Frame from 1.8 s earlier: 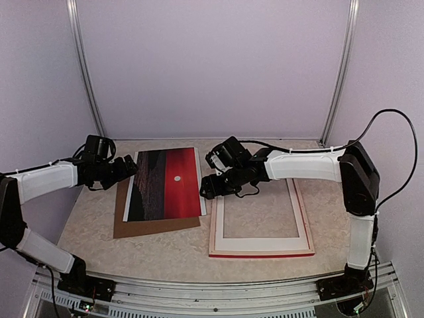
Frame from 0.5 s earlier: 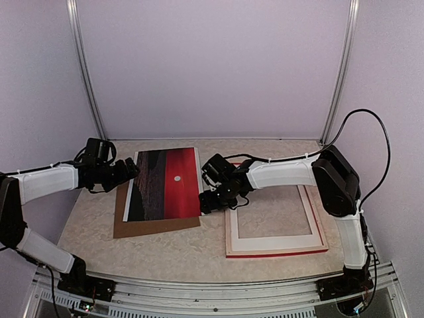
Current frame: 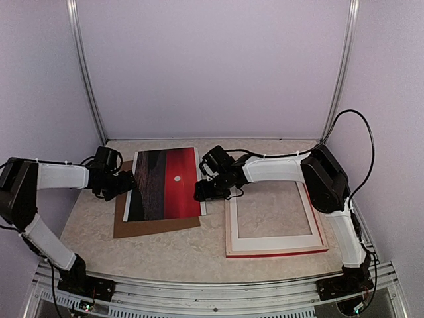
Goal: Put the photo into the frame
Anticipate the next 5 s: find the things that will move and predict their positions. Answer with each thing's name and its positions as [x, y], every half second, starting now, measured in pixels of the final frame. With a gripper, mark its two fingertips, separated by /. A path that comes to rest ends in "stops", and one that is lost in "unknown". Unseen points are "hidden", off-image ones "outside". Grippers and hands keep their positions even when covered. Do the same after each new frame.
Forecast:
red sunset photo with white back: [166, 182] [167, 181] [168, 179] [169, 178] [168, 179] [168, 180] [168, 166] [179, 165] [186, 165] [192, 165] [199, 162]
robot's left gripper: [117, 193]/[136, 183] [125, 195]/[137, 189] [129, 193]/[138, 188] [134, 189]/[141, 183] [135, 185]/[141, 180] [136, 184]/[136, 184] [140, 159]/[140, 159] [153, 149]/[153, 149] [166, 141]/[166, 141] [170, 145]/[170, 145] [169, 139]/[172, 134]
robot's right gripper: [196, 197]/[211, 196] [196, 195]/[208, 196] [195, 196]/[206, 196] [195, 196]/[205, 196] [195, 196]/[205, 196] [193, 196]/[206, 196] [201, 190]/[220, 184] [169, 192]/[189, 174] [164, 185]/[182, 166] [178, 175]/[187, 165] [189, 166]/[189, 166]

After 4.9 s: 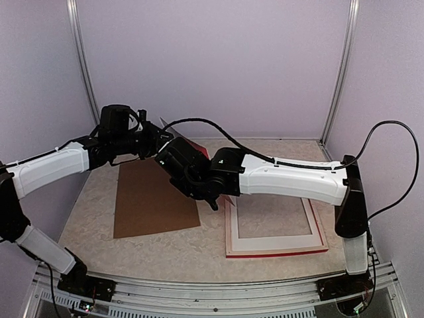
red sunset photo with white back: [197, 163] [209, 152] [265, 177] [262, 198] [259, 202] [257, 201] [257, 201] [259, 200] stops
robot's left gripper: [170, 140]/[172, 137] [151, 127]/[161, 113] [146, 124]/[159, 110] [172, 156]/[190, 147] [187, 181]/[207, 175] [198, 189]/[217, 184] [204, 190]/[223, 184] [214, 184]/[223, 181] [216, 180]/[218, 180] [215, 181]/[222, 178] [220, 182]/[222, 180]
robot's right gripper: [188, 167]/[188, 167] [231, 138]/[232, 138] [308, 163]/[308, 163] [305, 196]/[306, 196] [288, 211]/[302, 215] [287, 210]/[313, 212] [276, 192]/[300, 191] [277, 188]/[300, 187] [277, 190]/[299, 188] [278, 192]/[300, 190] [279, 193]/[302, 191]

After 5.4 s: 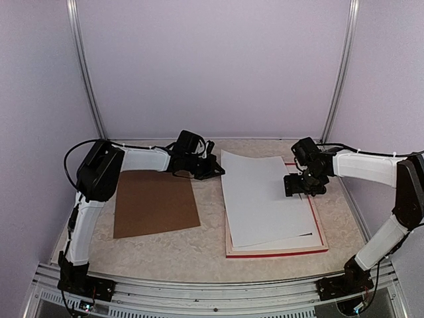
red sunset photo with white back: [262, 199] [263, 201] [262, 203] [262, 205] [259, 207] [250, 208] [251, 208] [248, 194] [254, 181] [267, 169] [275, 158]
red-edged wooden picture frame: [268, 205] [268, 205] [268, 206] [267, 207] [264, 208] [253, 208] stops
robot's left gripper: [224, 173]/[224, 173] [228, 171]/[228, 171] [234, 177]/[234, 177] [232, 182]/[232, 182] [225, 176]/[225, 176] [214, 188]/[218, 187] [220, 189]/[221, 189] [222, 171]/[222, 171] [235, 157]/[235, 157] [254, 137]/[254, 137] [263, 125]/[263, 125]
robot's right gripper: [287, 192]/[309, 190] [294, 192]/[317, 191] [303, 192]/[324, 194] [297, 196]/[316, 199] [289, 197]/[306, 201] [280, 199]/[297, 203] [280, 198]/[297, 203] [282, 194]/[300, 199] [295, 183]/[314, 189] [314, 178]/[333, 185] [322, 178]/[341, 186]

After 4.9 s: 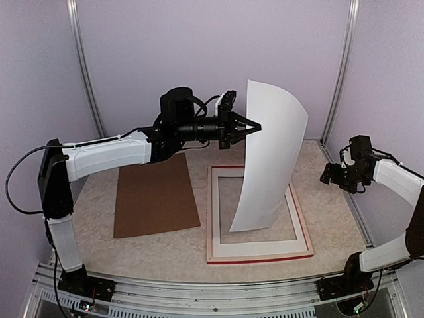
red sunset photo with white back: [272, 158] [296, 156] [298, 176] [283, 191] [272, 203] [266, 206] [260, 208] [259, 208] stops
robot's left gripper: [260, 129]/[260, 129] [281, 125]/[281, 125] [266, 147]/[266, 147] [249, 184]/[249, 184] [241, 181]/[241, 181] [236, 185]/[236, 185] [230, 187]/[230, 187] stops
robot's right gripper: [321, 178]/[340, 186] [324, 178]/[343, 186] [327, 179]/[346, 186] [329, 179]/[348, 187] [332, 180]/[353, 187] [332, 180]/[352, 187] stops

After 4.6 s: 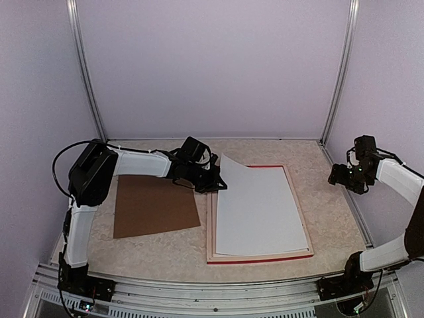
robot's left gripper: [226, 188]/[226, 188] [227, 187]/[227, 187] [224, 189]/[229, 187] [215, 187]/[225, 183] [201, 179]/[214, 176] [188, 181]/[207, 179] [173, 174]/[192, 171] [164, 174]/[183, 170] [155, 170]/[174, 166] [142, 172]/[161, 167] [113, 188]/[132, 176]
robot's right gripper: [329, 179]/[349, 186] [329, 179]/[348, 186] [328, 179]/[348, 186] [326, 179]/[346, 186] [296, 182]/[316, 185] [261, 191]/[281, 190] [252, 195]/[272, 192] [248, 200]/[267, 196] [244, 201]/[264, 196] [245, 188]/[265, 184] [188, 181]/[208, 176]

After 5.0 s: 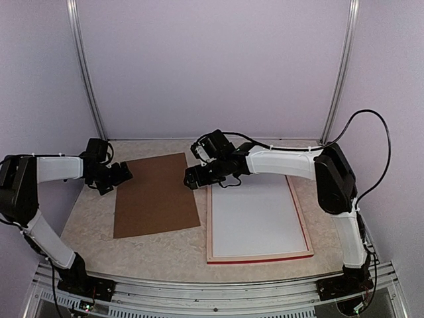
brown backing board: [155, 193] [155, 193] [155, 193] [154, 193] [158, 192] [160, 179] [160, 178] [163, 177] [164, 176] [160, 174] [156, 173]
robot's left gripper: [113, 188]/[132, 176] [115, 193]/[133, 182] [117, 192]/[135, 183] [114, 194]/[133, 186] [119, 193]/[131, 185] [123, 161]/[130, 154] [125, 159]/[129, 154] [132, 152]/[136, 148] [135, 147]/[138, 145] [143, 149]/[148, 145] [144, 144]/[144, 144]
robot's right gripper: [185, 183]/[205, 178] [178, 196]/[197, 194] [176, 196]/[196, 194] [174, 195]/[193, 195] [177, 194]/[196, 194] [179, 194]/[198, 194] [178, 195]/[197, 195] [180, 197]/[197, 197] [180, 198]/[195, 198] [177, 202]/[189, 201] [176, 206]/[188, 205]

